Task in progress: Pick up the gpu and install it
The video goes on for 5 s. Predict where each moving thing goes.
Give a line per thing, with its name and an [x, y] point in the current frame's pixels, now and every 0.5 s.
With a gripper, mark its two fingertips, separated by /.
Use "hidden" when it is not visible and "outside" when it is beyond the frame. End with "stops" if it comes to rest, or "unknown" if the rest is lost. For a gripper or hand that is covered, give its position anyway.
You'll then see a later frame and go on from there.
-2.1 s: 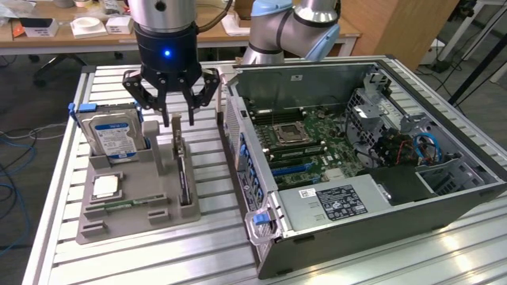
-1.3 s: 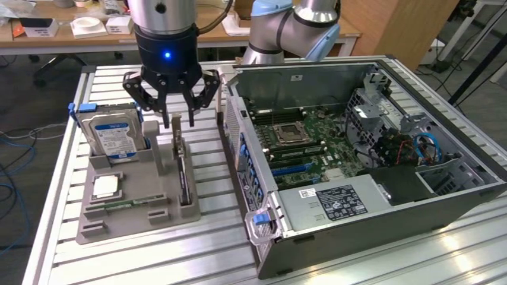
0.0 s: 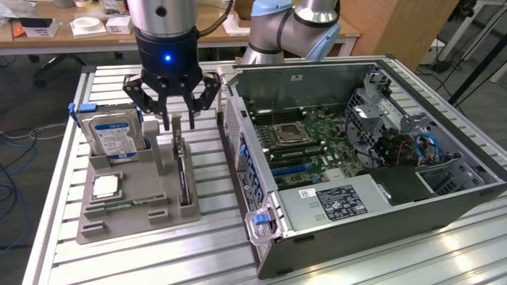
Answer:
gripper: [191, 127]/[168, 128] [191, 129]/[169, 130] [191, 130]/[169, 131] [191, 130]/[169, 132] [191, 131]/[169, 132] [192, 132]/[169, 133] [192, 133]/[169, 134] [192, 134]/[169, 136] stops

